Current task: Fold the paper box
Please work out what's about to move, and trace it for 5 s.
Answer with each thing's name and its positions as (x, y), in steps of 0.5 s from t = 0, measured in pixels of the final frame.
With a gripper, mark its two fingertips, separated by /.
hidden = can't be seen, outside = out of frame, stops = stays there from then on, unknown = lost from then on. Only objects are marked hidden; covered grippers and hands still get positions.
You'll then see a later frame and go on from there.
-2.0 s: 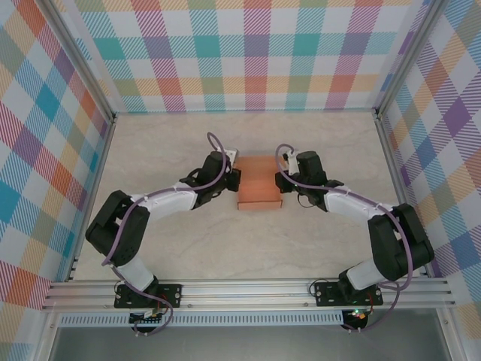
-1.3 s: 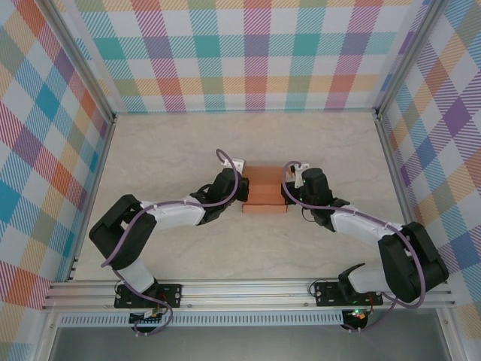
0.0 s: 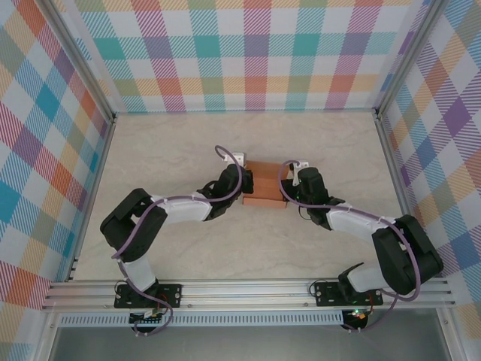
orange paper box: (266, 184) (266, 183) (265, 181) (259, 178) (253, 176) (251, 176) (250, 174) (252, 174) (251, 175) (252, 179) (256, 184)
robot's left gripper: (248, 172)/(249, 172) (247, 174)/(247, 174) (247, 174)/(247, 174) (243, 172)/(243, 172) (229, 169)/(230, 169) (226, 168)/(226, 168) (225, 164)/(226, 164) (230, 162)/(230, 162) (231, 162)/(232, 162) (232, 164)/(232, 165) (239, 169)/(240, 169)
robot's right gripper: (282, 182)/(284, 182) (281, 182)/(284, 182) (279, 186)/(288, 184) (291, 195)/(308, 191) (270, 182)/(283, 169) (279, 195)/(288, 172) (299, 137)/(308, 141) (280, 149)/(285, 169) (268, 156)/(272, 172) (267, 166)/(271, 179) (270, 175)/(275, 188)

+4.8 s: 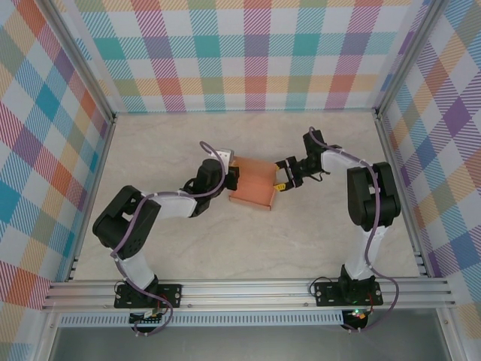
orange paper box: (254, 183) (259, 185) (265, 188) (266, 188) (268, 187) (269, 187) (270, 192) (271, 195) (272, 195) stops
robot's left gripper: (238, 168)/(238, 168) (243, 173)/(243, 173) (245, 173)/(245, 173) (247, 172)/(247, 172) (249, 172)/(249, 172) (247, 174)/(257, 178) (234, 174)/(255, 183) (217, 170)/(239, 180) (219, 185)/(240, 197) (230, 179)/(249, 191) (233, 178)/(251, 186)
robot's right gripper: (269, 174)/(273, 186) (276, 172)/(281, 187) (284, 168)/(290, 187) (288, 172)/(293, 189) (280, 174)/(284, 187) stops

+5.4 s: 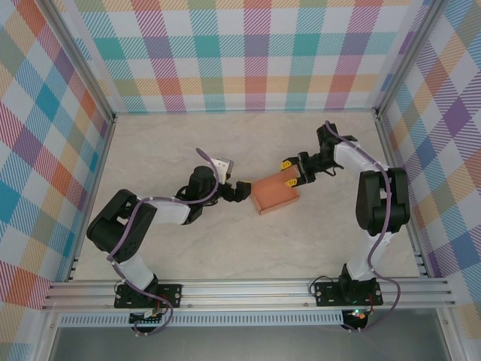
robot's left gripper: (230, 175)/(250, 183) (232, 177)/(251, 184) (222, 177)/(242, 183) (231, 186)/(248, 191) (237, 190)/(254, 194) (240, 187)/(256, 190) (239, 190)/(256, 195) (239, 189)/(255, 195) (233, 179)/(250, 184) (238, 188)/(258, 199) (236, 185)/(257, 196)
robot's right gripper: (281, 171)/(285, 182) (281, 164)/(287, 180) (299, 158)/(309, 176) (297, 157)/(305, 174) (289, 160)/(295, 175) (285, 163)/(290, 174) (288, 172)/(294, 181) (291, 182)/(298, 189) (292, 186)/(300, 192) (292, 191)/(301, 194) (297, 178)/(308, 182)

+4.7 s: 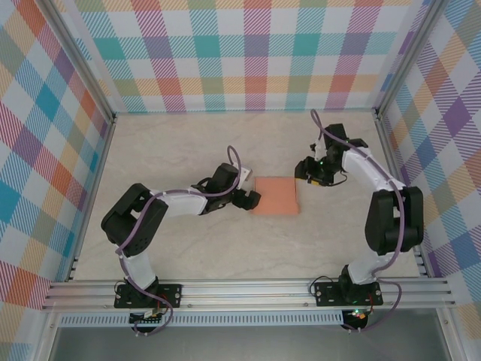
orange paper box: (276, 196) (275, 196) (273, 195) (272, 195) (269, 195) (265, 196) (263, 197) (263, 197) (264, 196) stops
robot's left gripper: (236, 185)/(256, 197) (236, 185)/(256, 196) (235, 186)/(253, 191) (241, 188)/(255, 190) (244, 189)/(252, 189) (240, 187)/(246, 185) (239, 186)/(247, 183) (239, 186)/(247, 187) (245, 188)/(249, 189) (246, 186)/(248, 185) (246, 185)/(248, 185)
robot's right gripper: (296, 178)/(308, 182) (295, 198)/(306, 202) (293, 197)/(302, 200) (289, 191)/(297, 194) (288, 190)/(296, 194) (285, 178)/(298, 186) (288, 188)/(299, 200) (288, 185)/(298, 196) (287, 187)/(297, 198) (285, 186)/(295, 199) (279, 188)/(288, 200)

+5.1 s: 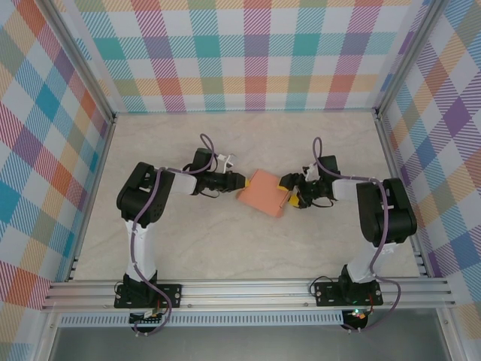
orange paper box: (265, 193) (262, 187) (263, 181) (263, 178) (259, 182) (253, 188) (248, 198) (247, 203) stops
robot's left gripper: (245, 185)/(248, 184) (240, 183)/(247, 180) (230, 156)/(240, 168) (246, 176)/(250, 203) (247, 180)/(250, 197) (242, 189)/(245, 200) (238, 193)/(239, 205) (238, 196)/(239, 209) stops
robot's right gripper: (277, 187)/(285, 199) (276, 183)/(280, 191) (276, 172)/(280, 181) (276, 175)/(279, 185) (270, 178)/(273, 189) (266, 178)/(272, 194) (277, 177)/(285, 191) (284, 183)/(294, 187) (273, 183)/(282, 184) (267, 193)/(275, 194) (268, 195)/(276, 197)

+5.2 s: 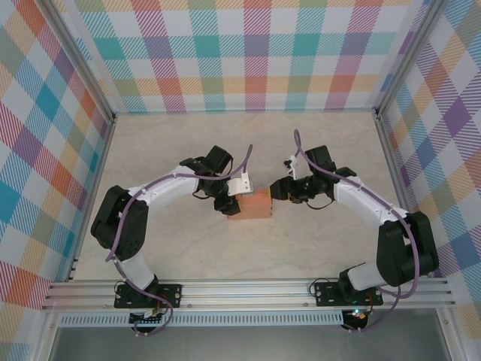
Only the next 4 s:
robot's right gripper: (268, 195)/(275, 197) (265, 191)/(273, 193) (267, 192)/(275, 195) (266, 181)/(277, 185) (265, 185)/(275, 191) stops

